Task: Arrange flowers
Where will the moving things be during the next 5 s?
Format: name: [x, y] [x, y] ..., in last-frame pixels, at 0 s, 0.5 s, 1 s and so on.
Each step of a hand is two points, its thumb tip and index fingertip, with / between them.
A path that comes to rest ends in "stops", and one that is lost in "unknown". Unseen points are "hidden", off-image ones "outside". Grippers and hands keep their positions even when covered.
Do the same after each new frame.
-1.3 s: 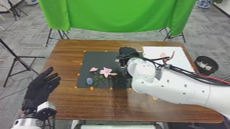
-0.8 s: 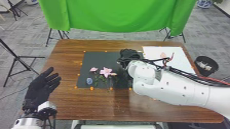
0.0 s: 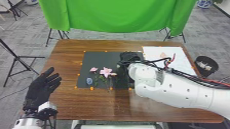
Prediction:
left hand: [53, 68]/[58, 75] [53, 69]/[58, 75] [52, 70]/[58, 76] [54, 71]/[59, 77] [54, 69]/[59, 75] [55, 66]/[60, 73] [54, 64]/[60, 70] [53, 62]/[59, 69] [51, 62]/[57, 69] [49, 62]/[54, 69] [44, 64]/[50, 71]
right hand: [125, 72]/[122, 70] [126, 74]/[123, 71] [127, 76]/[124, 73] [127, 75]/[120, 73] [136, 63]/[128, 62] [154, 51]/[146, 51] [162, 53]/[154, 54] [164, 57]/[156, 60] [164, 58]/[159, 61] [165, 60]/[162, 63] [160, 59]/[156, 61]

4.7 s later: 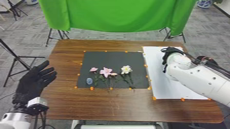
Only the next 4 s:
small peach flower: hidden hidden [146, 76] hidden hidden hidden hidden [138, 79] [138, 79]
left hand: [48, 62]/[53, 69] [42, 65]/[48, 72] [43, 67]/[49, 73] [45, 67]/[50, 74] [46, 67]/[52, 74] [47, 67]/[53, 74] [47, 68]/[53, 74] [46, 70]/[52, 76] [44, 70]/[51, 76]
right hand: [166, 60]/[163, 63] [156, 58]/[152, 59] [147, 71]/[141, 71] [143, 77]/[138, 78] [141, 81]/[136, 83] [139, 81]/[134, 84] [136, 79]/[133, 82] [132, 70]/[139, 75] [138, 55]/[143, 61]

